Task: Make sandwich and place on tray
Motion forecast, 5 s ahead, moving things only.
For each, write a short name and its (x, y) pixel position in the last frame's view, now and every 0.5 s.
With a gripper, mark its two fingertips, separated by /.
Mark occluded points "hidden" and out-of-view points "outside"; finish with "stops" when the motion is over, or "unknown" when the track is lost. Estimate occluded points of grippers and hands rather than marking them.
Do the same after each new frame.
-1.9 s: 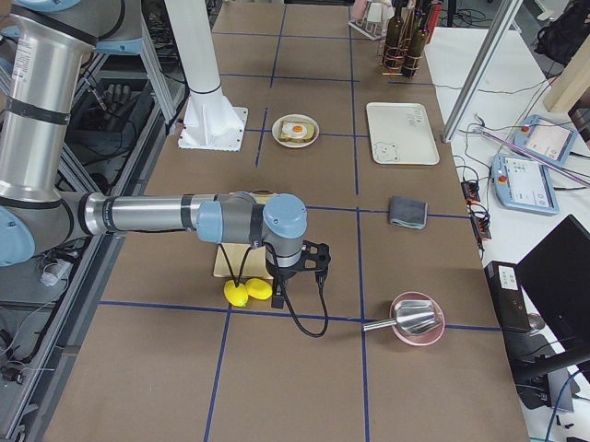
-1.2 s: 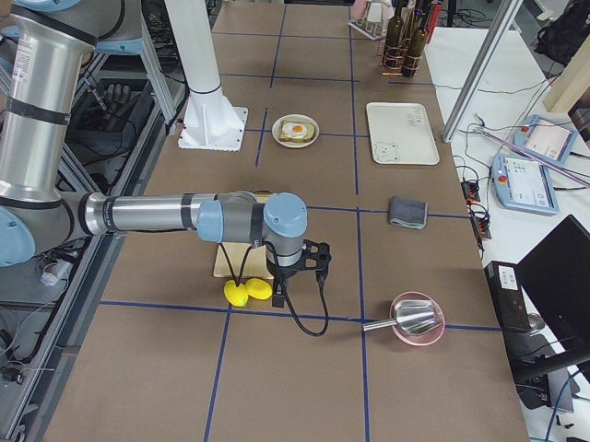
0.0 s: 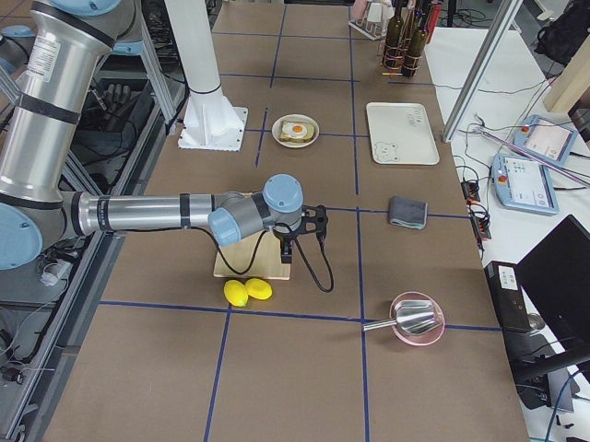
plain bread slice: hidden hidden (268, 210) (268, 210) (267, 207) (265, 204) (270, 185) (282, 151) (287, 140) (293, 128) (297, 121)
robot's right gripper: (288, 230)/(288, 258) (282, 205)/(280, 229) (270, 197)/(266, 218) (263, 208)/(259, 227) (260, 218)/(259, 222) (259, 217)/(259, 219) (261, 193)/(261, 195) (278, 149)/(278, 150) (286, 119)/(286, 120) (292, 122)/(291, 123) (294, 125)/(294, 126)

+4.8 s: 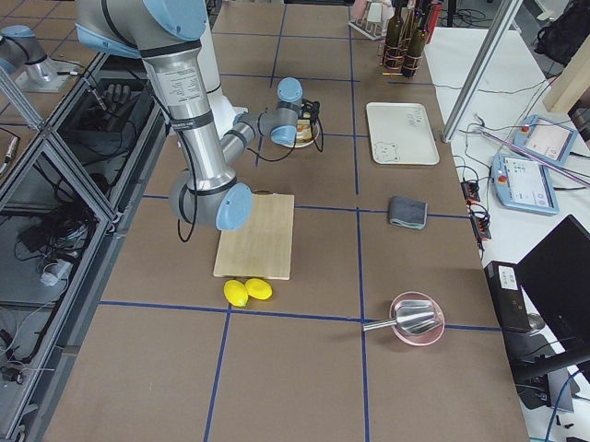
robot's left gripper: outside outside outside (328, 27)/(325, 28) (315, 63)/(314, 65) (302, 90)/(302, 95) (291, 105)/(290, 111) (291, 110)/(290, 115) (292, 113)/(291, 117) (293, 116)/(293, 119) (294, 119)/(294, 120)
robot's right gripper: (293, 124)/(293, 125) (294, 127)/(294, 128) (297, 121)/(294, 134) (313, 120)/(307, 142) (317, 160)/(311, 184) (312, 184)/(309, 210) (312, 187)/(309, 212) stops

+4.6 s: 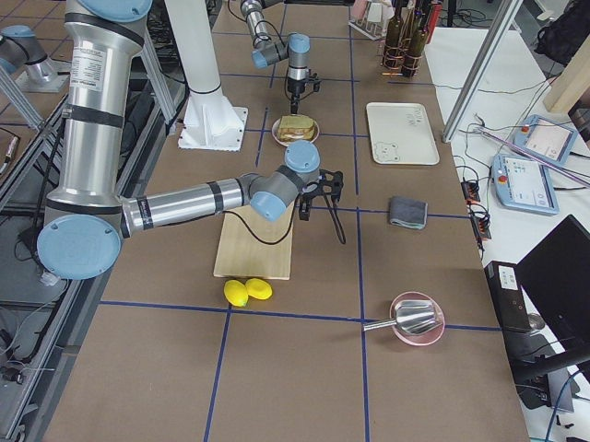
plain bread slice: (296, 123) (307, 119) (317, 114) (328, 109) (355, 114) (383, 120) (392, 119) (401, 119) (404, 120) stops
round white plate: (295, 131) (306, 126) (316, 121) (327, 116) (354, 122) (381, 127) (391, 127) (401, 126) (405, 127) stops
bread slice with fried egg: (296, 132) (307, 127) (317, 121) (328, 116) (355, 122) (383, 127) (392, 127) (401, 126) (405, 127) stops
robot's left gripper: (293, 117)/(293, 120) (295, 119)/(294, 120) (307, 112)/(307, 112) (322, 103)/(322, 103) (348, 106)/(349, 106) (372, 113)/(372, 114) (384, 114)/(385, 115) (389, 115)/(390, 115) (389, 116)/(389, 116) (385, 119)/(388, 119) (384, 109)/(390, 109)

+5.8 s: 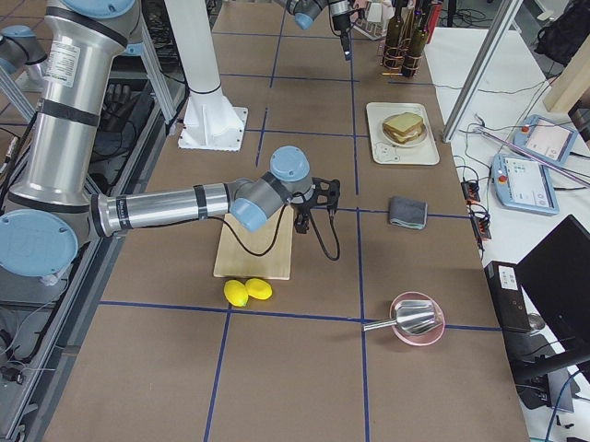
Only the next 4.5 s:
robot's left gripper: (347, 59)/(348, 60) (339, 17)/(335, 21) outside outside outside outside outside outside stops
robot's right gripper: (310, 199)/(306, 226) (299, 238)/(299, 267) (286, 266)/(289, 298) (284, 268)/(285, 300) (285, 267)/(284, 300) (287, 263)/(288, 295) stops

